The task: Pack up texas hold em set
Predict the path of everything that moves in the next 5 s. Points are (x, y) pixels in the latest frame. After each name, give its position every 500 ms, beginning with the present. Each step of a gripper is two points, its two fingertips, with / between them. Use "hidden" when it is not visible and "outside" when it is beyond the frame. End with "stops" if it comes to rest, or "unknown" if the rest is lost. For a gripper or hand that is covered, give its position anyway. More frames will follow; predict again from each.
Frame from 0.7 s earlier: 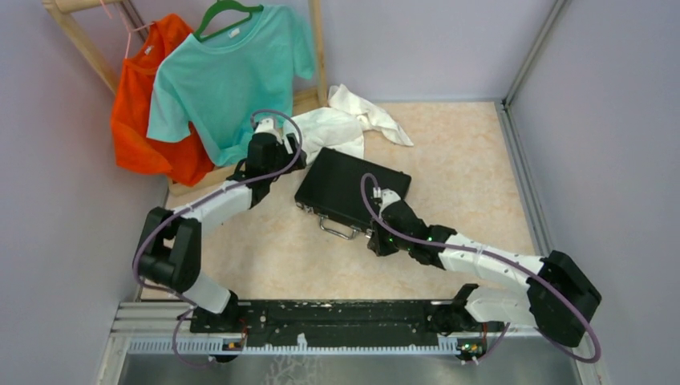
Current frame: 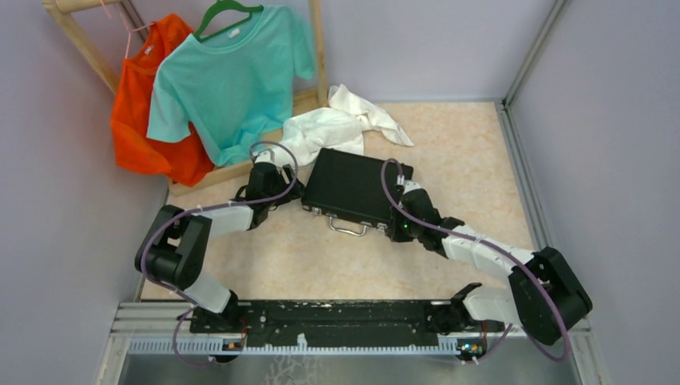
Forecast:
robot's left gripper: (286, 193)/(305, 187) (296, 206)/(316, 202) (295, 207)/(314, 205) (348, 182)/(367, 185) (352, 187)/(369, 189) (351, 187)/(367, 190) (351, 187)/(367, 189) stops
robot's right gripper: (387, 231)/(387, 231) (405, 219)/(406, 219) (401, 207)/(402, 207) (400, 205)/(400, 205) (400, 215)/(401, 215) (407, 243)/(407, 243) (403, 220)/(404, 220) (405, 222)/(405, 222) (406, 235)/(407, 235) (402, 205)/(402, 205) (405, 227)/(405, 227)

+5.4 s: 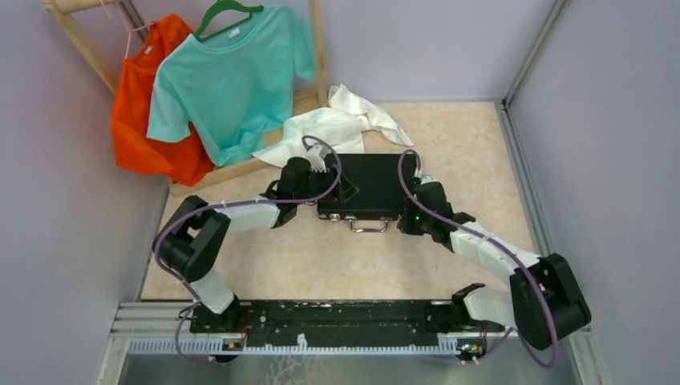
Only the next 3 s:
robot's left gripper: (341, 187)/(357, 189) (315, 191)/(329, 188) (305, 206)/(321, 201) (304, 208)/(320, 203) (302, 209)/(318, 203) (299, 210)/(316, 205) (297, 213)/(314, 208)
robot's right gripper: (398, 225)/(399, 225) (353, 211)/(353, 211) (329, 213)/(329, 213) (328, 240)/(328, 240) (322, 207)/(323, 207) (336, 229)/(336, 229) (337, 232)/(338, 232)

